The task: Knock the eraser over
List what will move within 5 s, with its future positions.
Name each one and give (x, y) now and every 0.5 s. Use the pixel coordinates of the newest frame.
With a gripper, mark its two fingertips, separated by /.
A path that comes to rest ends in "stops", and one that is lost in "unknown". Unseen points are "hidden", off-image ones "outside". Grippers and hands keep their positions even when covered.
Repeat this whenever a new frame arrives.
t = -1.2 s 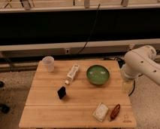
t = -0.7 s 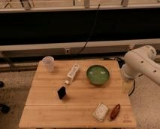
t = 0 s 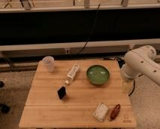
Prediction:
robot's right gripper: (124, 93)/(119, 74) (123, 93)/(119, 75) (118, 95)/(112, 77) (114, 99)/(107, 80) (109, 102)/(102, 84) (103, 103)/(95, 85) (95, 99)/(91, 90) (90, 96)/(89, 94) (87, 96)/(86, 94) (82, 96)/(81, 95) (77, 96)/(76, 95)

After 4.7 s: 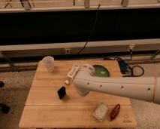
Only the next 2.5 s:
black eraser: (62, 93) (62, 93) (62, 93) (61, 92) (60, 92) (56, 89)
robot's right gripper: (81, 96)/(80, 95) (74, 96)/(73, 95) (67, 95)/(66, 94) (64, 94)/(63, 93) (60, 94)/(58, 93) (58, 94)/(57, 93)

